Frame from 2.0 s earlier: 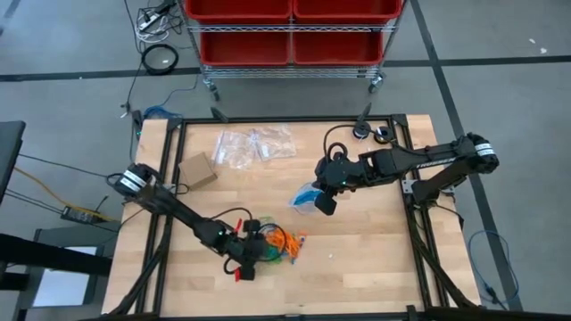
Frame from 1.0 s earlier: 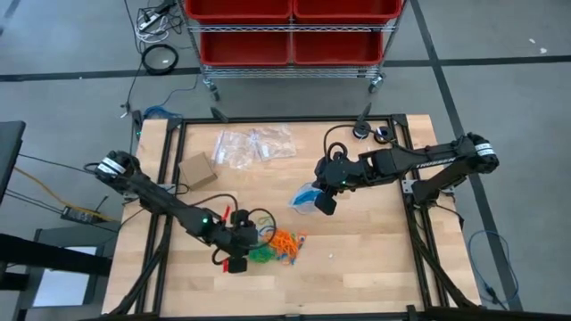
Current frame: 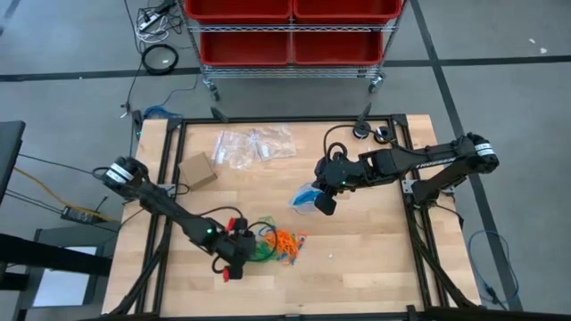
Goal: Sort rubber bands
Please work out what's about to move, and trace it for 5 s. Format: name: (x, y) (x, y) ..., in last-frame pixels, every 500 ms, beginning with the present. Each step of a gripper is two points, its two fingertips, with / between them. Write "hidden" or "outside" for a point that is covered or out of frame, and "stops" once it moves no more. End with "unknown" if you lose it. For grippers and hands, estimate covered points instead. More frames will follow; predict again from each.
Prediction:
robot's left gripper: (250, 249)/(249, 255) (248, 247)/(247, 253) (246, 245)/(245, 251) (248, 253)/(247, 256) (244, 252)/(243, 254) (252, 254)/(252, 254) (248, 253)/(247, 260) (245, 248)/(243, 256) (249, 249)/(248, 256) (250, 253)/(250, 253) (262, 249)/(262, 249)

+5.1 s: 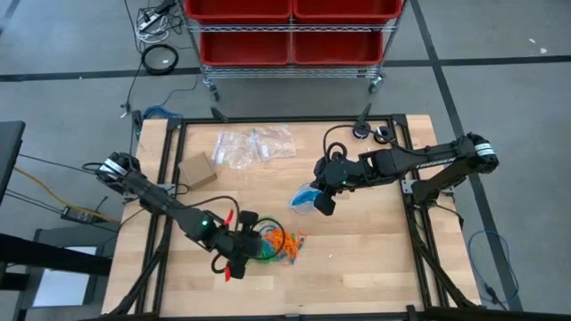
blue rubber band: (267, 232) (277, 230) (287, 222) (295, 210) (301, 201) stops
robot's left gripper: (260, 247)/(260, 247) (270, 237)/(270, 237) (289, 222)/(289, 222) (291, 201)/(291, 201) (298, 201)/(298, 202) (300, 197)/(300, 206) (287, 233)/(285, 242) (265, 233)/(264, 241) (260, 229)/(260, 233) (261, 233)/(260, 238) (265, 230)/(265, 231)

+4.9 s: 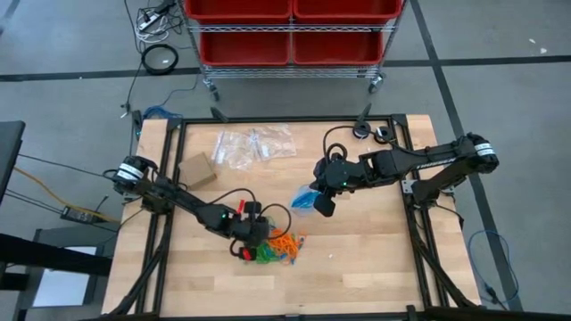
blue rubber band: (265, 234) hidden (288, 226) (299, 210) (305, 204) stops
robot's left gripper: (265, 230)/(264, 234) (270, 227)/(270, 227) (290, 228)/(290, 228) (302, 211)/(302, 211) (306, 206)/(306, 207) (304, 205)/(303, 215) (277, 234)/(275, 244) (267, 251)/(266, 257) (270, 248)/(269, 254) (270, 252)/(269, 258) (266, 250)/(265, 255)

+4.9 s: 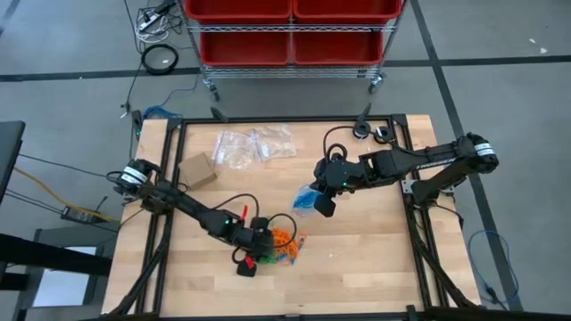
clear plastic bag with blue rubber bands: (307, 201) (307, 201) (307, 201) (307, 201) (307, 201) (307, 201) (307, 201) (307, 201) (302, 210) (297, 217) (296, 216)
blue rubber band: (303, 202) (303, 202) (303, 202) (303, 202) (303, 202) (303, 202) (303, 202) (303, 202) (298, 211) (294, 216) (293, 214)
blue rubber band: (304, 203) (304, 203) (304, 203) (304, 203) (304, 203) (304, 203) (304, 203) (304, 203) (299, 212) (294, 218) (293, 216)
robot's left gripper: (267, 252)/(266, 257) (270, 248)/(270, 249) (277, 247)/(277, 247) (269, 241)/(269, 242) (272, 241)/(272, 241) (275, 239)/(275, 243) (277, 243)/(276, 245) (275, 242)/(275, 243) (286, 246)/(286, 246) (296, 232)/(296, 232) (297, 234)/(297, 234)
robot's right gripper: (311, 187)/(311, 187) (311, 187)/(311, 187) (311, 187)/(311, 187) (311, 188)/(311, 188) (311, 189)/(311, 189) (311, 188)/(311, 188) (311, 188)/(311, 188) (311, 189)/(311, 189) (309, 189)/(309, 189) (292, 207)/(292, 207) (289, 203)/(289, 203)

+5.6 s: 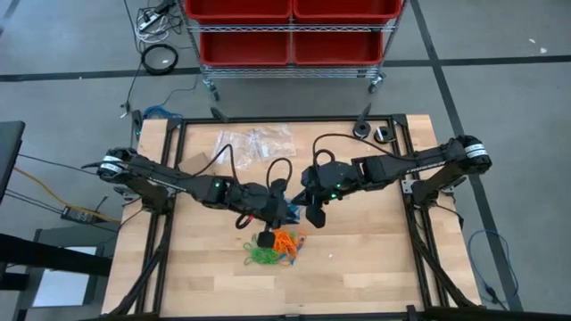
clear plastic bag with blue rubber bands: (294, 214) (297, 205) (301, 196) (302, 193) (303, 202) (305, 210) (308, 209) (320, 192) (329, 189) (329, 197) (329, 198)
blue rubber band: (292, 212) (295, 203) (297, 195) (298, 193) (300, 202) (301, 210) (304, 209) (314, 190) (323, 186) (326, 194) (326, 196)
blue rubber band: (292, 214) (294, 205) (297, 196) (297, 194) (299, 203) (300, 210) (303, 210) (313, 191) (322, 187) (325, 196) (324, 198)
robot's left gripper: (299, 220)/(298, 224) (289, 220)/(288, 225) (281, 262)/(280, 266) (286, 261)/(286, 264) (285, 258)/(285, 261) (280, 249)/(280, 253) (284, 235)/(284, 235) (281, 236)/(281, 237) (282, 237)/(282, 237) (276, 234)/(276, 238) (279, 230)/(279, 237)
robot's right gripper: (292, 203)/(292, 203) (296, 203)/(296, 203) (304, 182)/(304, 182) (308, 180)/(308, 180) (308, 189)/(308, 189) (309, 196)/(309, 196) (310, 197)/(310, 197) (321, 181)/(321, 181) (336, 175)/(336, 175) (333, 184)/(333, 184) (333, 184)/(333, 184)

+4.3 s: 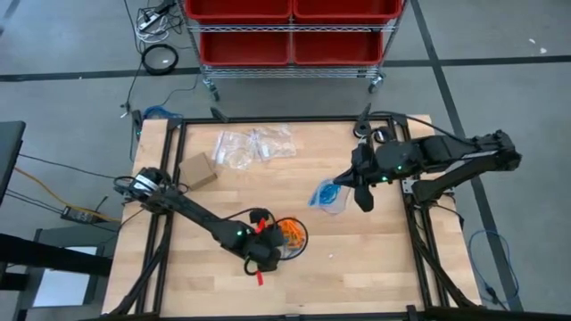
clear plastic bag with blue rubber bands: (329, 196) (329, 198) (330, 200) (331, 200) (332, 201) (331, 202) (327, 203) (322, 209) (322, 200) (323, 198) (319, 208)
blue rubber band: (327, 193) (326, 195) (326, 197) (327, 197) (327, 199) (326, 200) (323, 201) (319, 208) (318, 197) (319, 197) (317, 206)
blue rubber band: (325, 195) (324, 197) (325, 199) (326, 199) (326, 200) (325, 202) (321, 203) (318, 210) (317, 199) (318, 199) (316, 208)
robot's left gripper: (276, 236)/(276, 236) (278, 230)/(279, 237) (279, 232)/(279, 239) (278, 233)/(278, 240) (281, 235)/(282, 239) (279, 237)/(279, 238) (281, 241)/(281, 241) (280, 238)/(280, 238) (278, 241)/(278, 241) (280, 245)/(280, 245) (289, 236)/(289, 237)
robot's right gripper: (334, 182)/(334, 182) (333, 184)/(333, 184) (333, 185)/(333, 185) (333, 186)/(333, 186) (332, 186)/(332, 186) (329, 190)/(329, 190) (327, 192)/(327, 192) (325, 197)/(325, 197) (320, 200)/(320, 200) stops

